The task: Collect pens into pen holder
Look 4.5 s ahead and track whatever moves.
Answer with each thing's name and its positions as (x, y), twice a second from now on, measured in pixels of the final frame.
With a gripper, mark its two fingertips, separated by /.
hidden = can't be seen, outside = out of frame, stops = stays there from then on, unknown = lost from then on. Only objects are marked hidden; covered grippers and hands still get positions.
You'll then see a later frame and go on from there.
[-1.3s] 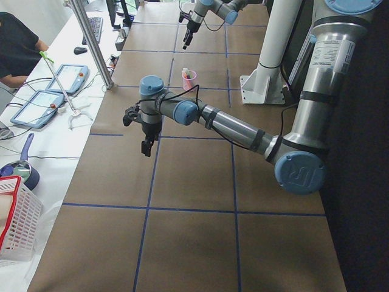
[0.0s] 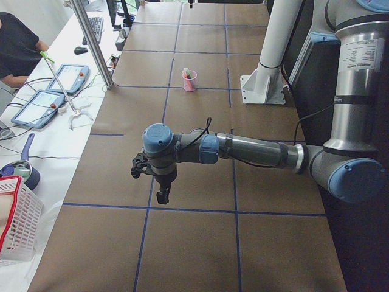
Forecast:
robot's left gripper: (166, 201)/(172, 180) (168, 204)/(173, 182) (172, 205)/(176, 183) (174, 210)/(178, 188) (171, 208)/(176, 187) (172, 209)/(177, 187) (173, 211)/(178, 189) (170, 208)/(176, 187) stops
robot's right gripper: (191, 9)/(190, 4) (194, 4)/outside stops

